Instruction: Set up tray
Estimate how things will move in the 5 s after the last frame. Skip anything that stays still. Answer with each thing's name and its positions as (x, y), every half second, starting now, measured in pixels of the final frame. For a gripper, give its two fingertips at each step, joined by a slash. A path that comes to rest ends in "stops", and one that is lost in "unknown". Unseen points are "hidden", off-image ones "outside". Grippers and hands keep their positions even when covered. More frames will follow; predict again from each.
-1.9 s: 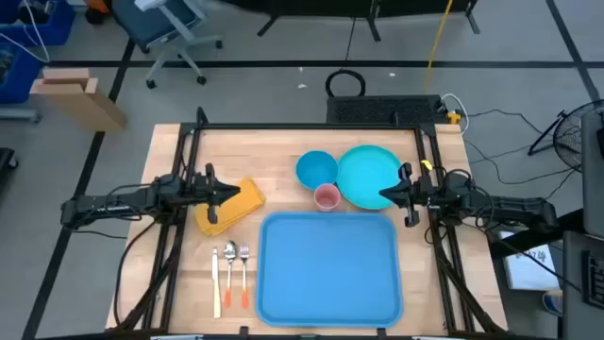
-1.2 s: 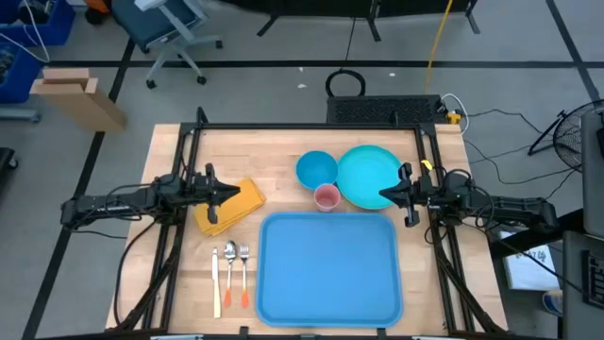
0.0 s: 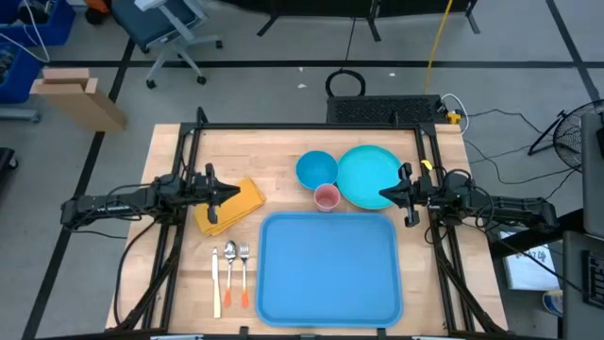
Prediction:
robot's right gripper: (378, 194)/(378, 194) (378, 194)/(378, 194) (378, 194)/(378, 194) (378, 194)/(378, 194) (383, 167)/(383, 167) (393, 132)/(393, 132) (389, 141)/(392, 139) (384, 148)/(396, 138) (383, 156)/(394, 147) (385, 159)/(393, 153) (393, 164)/(397, 161)

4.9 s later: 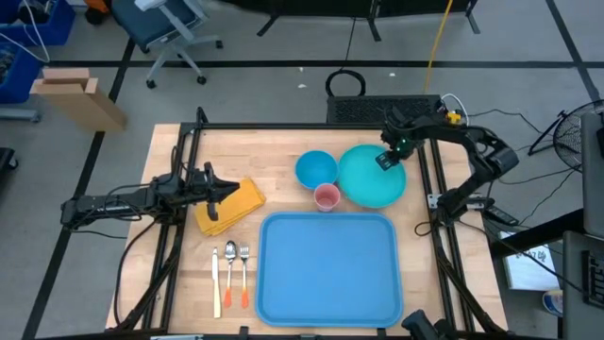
teal plate: (372, 176) (371, 166) (369, 151) (360, 163) (359, 217) (360, 248) (360, 257) (360, 266) stops
robot's right gripper: (392, 162)/(397, 159) (394, 157)/(394, 157) (400, 133)/(401, 133) (386, 127)/(386, 127) (377, 184)/(377, 184) (366, 221)/(366, 221) (359, 235)/(359, 235) (360, 231)/(360, 230) (360, 233)/(360, 227) (349, 216)/(349, 212) (360, 198)/(360, 198)

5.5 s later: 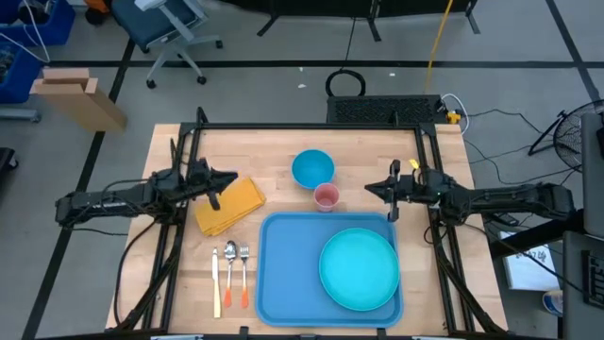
blue bowl: (312, 169) (312, 169) (312, 169) (312, 169) (312, 168) (312, 167) (310, 162) (308, 166) (325, 232) (342, 254) (350, 234)
robot's left gripper: (238, 172)/(239, 174) (277, 138)/(278, 138) (316, 133)/(318, 145) (319, 142)/(318, 158) (312, 144)/(312, 159) (311, 150)/(311, 160) (310, 143)/(310, 144) (309, 137)/(309, 138) (337, 208)/(337, 209) (355, 232)/(355, 232) (355, 214)/(355, 215)
robot's right gripper: (365, 186)/(365, 186) (365, 185)/(365, 185) (365, 185)/(365, 185) (365, 186)/(365, 186) (365, 186)/(365, 186) (365, 187)/(365, 186) (365, 186)/(365, 186) (365, 187)/(365, 187) (368, 172)/(368, 172) stops

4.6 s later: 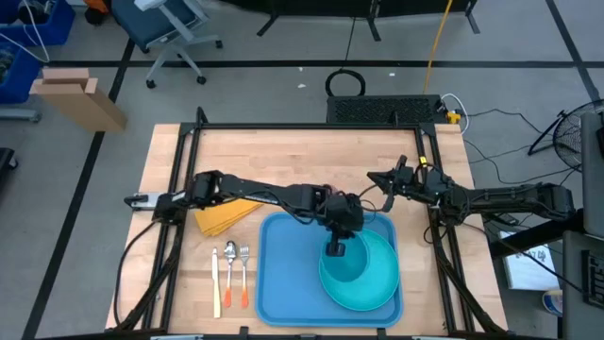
blue bowl: (345, 257) (352, 228) (354, 143) (359, 122) (361, 123) (361, 123) (356, 133) (353, 136) (354, 128) (353, 128) (349, 133)
robot's left gripper: (355, 235)/(355, 236) (355, 204)/(355, 205) (342, 107)/(342, 108) (344, 97)/(345, 97) (347, 102)/(347, 102) (345, 104)/(345, 105) (341, 109)/(344, 114) (334, 99)/(344, 115) (326, 88)/(341, 104) (335, 92)/(349, 110) (348, 112)/(350, 134)
robot's right gripper: (367, 173)/(367, 173) (368, 173)/(368, 173) (385, 148)/(386, 147) (381, 145)/(392, 137) (366, 134)/(379, 126) (364, 128)/(372, 123) (369, 125)/(370, 125) (361, 127)/(361, 127) (369, 116)/(369, 116) (367, 117)/(367, 117) (354, 125)/(354, 125)

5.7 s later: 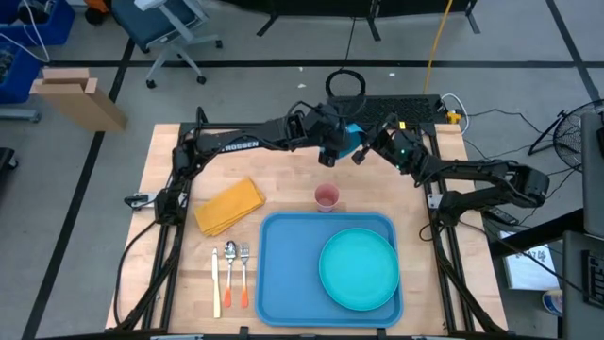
blue bowl: (343, 141) (346, 141) (351, 139) (363, 145) (376, 181) (372, 237) (365, 268) (364, 271) stops
robot's left gripper: (350, 127)/(345, 147) (361, 121)/(356, 140) (306, 131)/(306, 154) (269, 171)/(269, 172) (263, 191)/(263, 193) stops
robot's right gripper: (355, 120)/(355, 120) (356, 121)/(356, 121) (365, 115)/(365, 115) (369, 119)/(369, 119) (382, 159)/(382, 159) (369, 211)/(369, 211) (360, 245)/(360, 245) (357, 253)/(357, 253) (360, 253)/(360, 253) (359, 253)/(359, 249) (359, 252)/(360, 244)

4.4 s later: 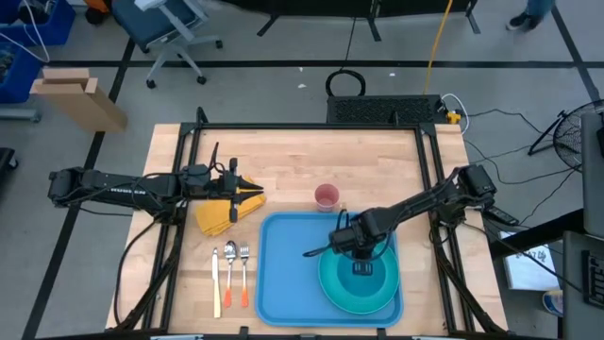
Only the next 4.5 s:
robot's left gripper: (264, 188)/(264, 191) (264, 188)/(264, 191) (264, 188)/(264, 191) (264, 188)/(264, 191) (265, 181)/(265, 184) (302, 185)/(301, 191) (328, 183)/(325, 196) (327, 166)/(327, 180) (327, 175)/(326, 188) (326, 175)/(325, 188)
robot's right gripper: (359, 253)/(359, 250) (358, 253)/(358, 246) (359, 223)/(358, 221) (373, 206)/(373, 206) (373, 204)/(373, 204) stops

